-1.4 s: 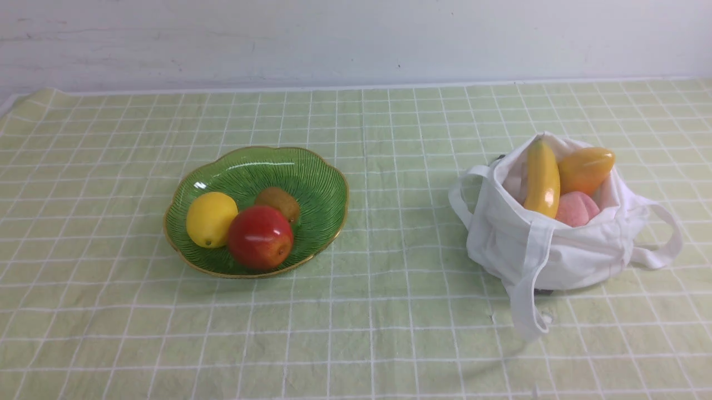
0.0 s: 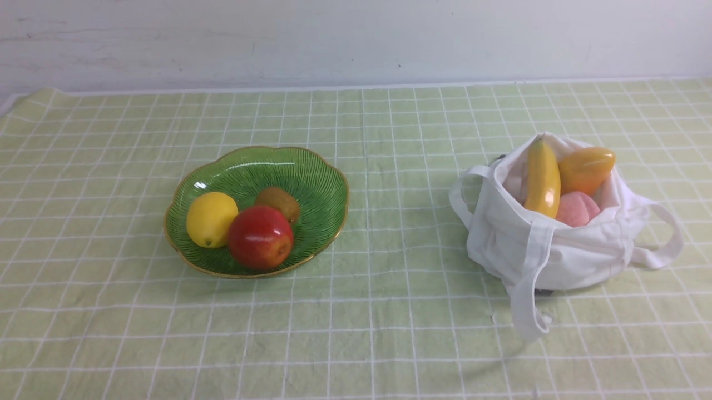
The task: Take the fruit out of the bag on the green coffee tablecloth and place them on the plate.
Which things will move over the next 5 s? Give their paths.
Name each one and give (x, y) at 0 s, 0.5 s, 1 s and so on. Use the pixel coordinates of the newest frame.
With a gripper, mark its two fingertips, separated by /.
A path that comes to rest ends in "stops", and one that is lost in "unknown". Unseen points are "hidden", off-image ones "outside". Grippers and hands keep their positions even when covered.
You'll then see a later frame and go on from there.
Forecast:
yellow banana: (542, 187) (542, 187) (542, 187) (543, 185) (546, 176) (550, 166) (548, 155) (443, 119) (359, 127) (340, 170) (335, 189)
white cloth bag: (555, 223) (555, 223) (555, 223) (554, 223) (549, 223) (545, 223) (533, 226) stops
orange mango: (580, 173) (580, 173) (580, 173) (579, 174) (574, 177) (569, 180) (556, 189) (552, 190) stops
pink peach: (574, 213) (574, 213) (574, 213) (573, 214) (566, 216) (559, 219) (546, 224) stops
robot's right gripper: outside outside outside (593, 141)/(594, 141) (540, 170)/(572, 176) (533, 182)/(555, 188) (552, 130)/(577, 135) (529, 43)/(554, 49) (340, 95)/(366, 93) (334, 161)/(357, 156) (325, 159)/(352, 153)

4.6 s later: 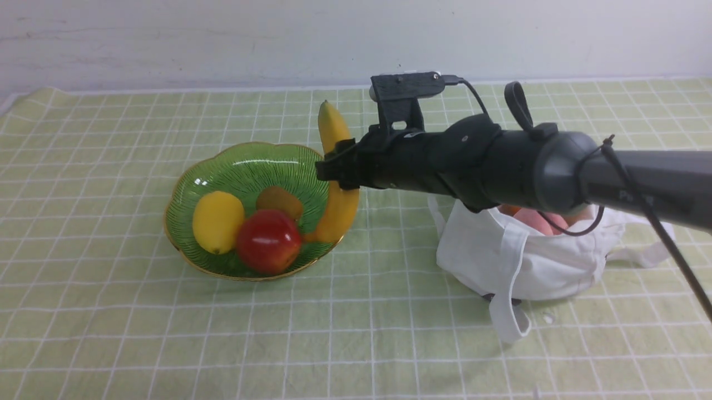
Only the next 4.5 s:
yellow banana: (340, 177) (315, 198) (304, 201) stops
yellow lemon: (218, 222) (207, 218) stops
red apple: (268, 241) (243, 242) (234, 244) stops
robot's right gripper: (333, 161)/(355, 157) (321, 161)/(352, 154) (314, 124)/(334, 118) (606, 0)/(606, 0) outside outside outside outside stops

